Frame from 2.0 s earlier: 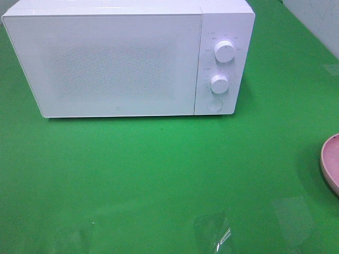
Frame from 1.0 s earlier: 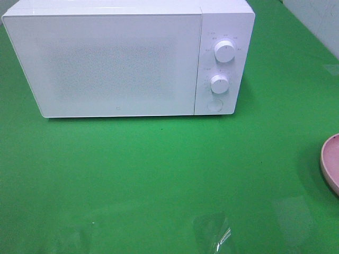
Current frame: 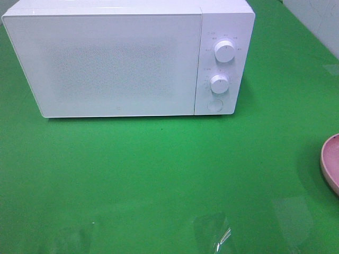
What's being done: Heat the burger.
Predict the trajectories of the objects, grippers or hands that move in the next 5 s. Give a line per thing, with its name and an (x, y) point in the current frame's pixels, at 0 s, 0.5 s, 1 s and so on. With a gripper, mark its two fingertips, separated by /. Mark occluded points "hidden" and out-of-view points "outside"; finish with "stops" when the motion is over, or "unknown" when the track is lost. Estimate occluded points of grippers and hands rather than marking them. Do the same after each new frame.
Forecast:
black robot gripper: outside outside outside outside (291, 62)/(297, 61) (265, 85)/(276, 85) (238, 108)/(254, 108) (236, 107)/(249, 107) (236, 108)/(243, 114) (236, 118)/(238, 121) (231, 118)/(232, 121)

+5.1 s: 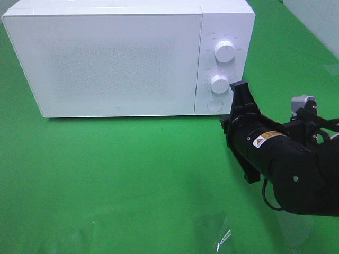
white microwave door: (109, 66) (109, 66) (109, 66) (109, 66) (109, 66) (109, 66) (108, 70) (87, 98) (62, 116) (57, 119) (57, 119)
black robot gripper: (230, 117)/(231, 121) (225, 113)/(226, 116) (217, 108)/(218, 111) (214, 106)/(215, 109) (215, 104)/(216, 106) (214, 103)/(215, 106) (213, 103)/(214, 105) (213, 103)/(213, 105) (213, 103)/(213, 105) (212, 108)/(213, 111) (210, 115)/(211, 117)

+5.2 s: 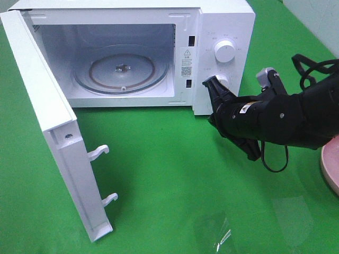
black robot gripper: (210, 117)/(211, 120) (210, 145)/(212, 148) (231, 156)/(238, 156) (268, 156)/(279, 153) (304, 157)/(320, 149) (311, 163)/(332, 152) (310, 170)/(336, 158) (305, 180)/(336, 164) (304, 184)/(335, 169) (317, 183)/(332, 175) (326, 180)/(333, 176)

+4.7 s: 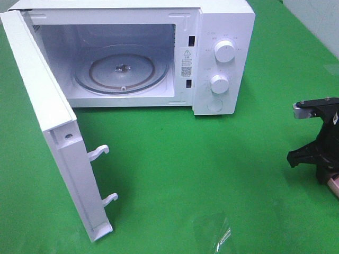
pink plate: (338, 168) (338, 167) hidden hidden hidden (337, 162) (321, 163) (295, 163) (280, 161) (263, 157) (236, 150)
burger: hidden hidden hidden hidden hidden (336, 138) (318, 138) (287, 139) (263, 138) (241, 134) (212, 127)
black robot gripper: (322, 183)/(330, 177) (328, 178)/(335, 175) (336, 169)/(338, 166) (338, 170)/(338, 166) (336, 177)/(337, 172) (333, 185)/(335, 179) (321, 190)/(323, 183) (302, 193)/(303, 186) (290, 193)/(291, 185) (277, 190)/(278, 183) (258, 184)/(259, 177)

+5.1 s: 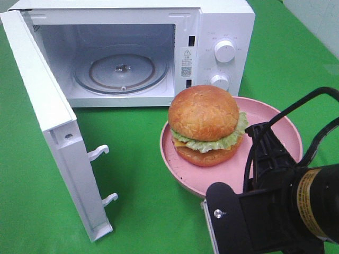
pink plate: (231, 149) (208, 142) (207, 128) (205, 132) (202, 135) (195, 130) (180, 120) (163, 112) (146, 107) (135, 98) (128, 91)
burger: (207, 125) (184, 119) (184, 105) (182, 114) (179, 118) (173, 113) (161, 104) (147, 96) (131, 92) (121, 82) (116, 74)
black robot gripper: (254, 183)/(255, 176) (237, 174)/(239, 167) (240, 156)/(243, 148) (244, 158)/(247, 150) (246, 158)/(248, 150) (237, 151)/(239, 144) (218, 138)/(220, 131) (197, 128)/(200, 122) (177, 121)/(179, 115) (164, 111)/(166, 105) (154, 102)/(156, 96)

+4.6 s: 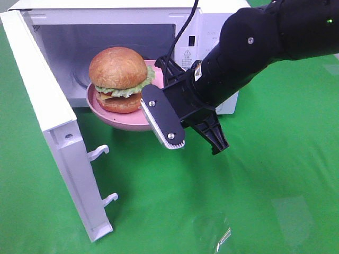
pink plate: (133, 96) (127, 90) (121, 84) (117, 79) (115, 76) (114, 73) stops
burger: (120, 80) (115, 73) (111, 66) (108, 60) (106, 58) (105, 56) stops
black robot gripper: (161, 108)/(163, 102) (152, 101)/(154, 95) (143, 94)/(144, 88) (136, 89)/(137, 83) (131, 87)/(133, 81) (127, 85)/(129, 79) (126, 84)/(128, 79) (124, 88)/(125, 75) (124, 95)/(123, 70) (131, 102)/(128, 67) (141, 105)/(139, 67)

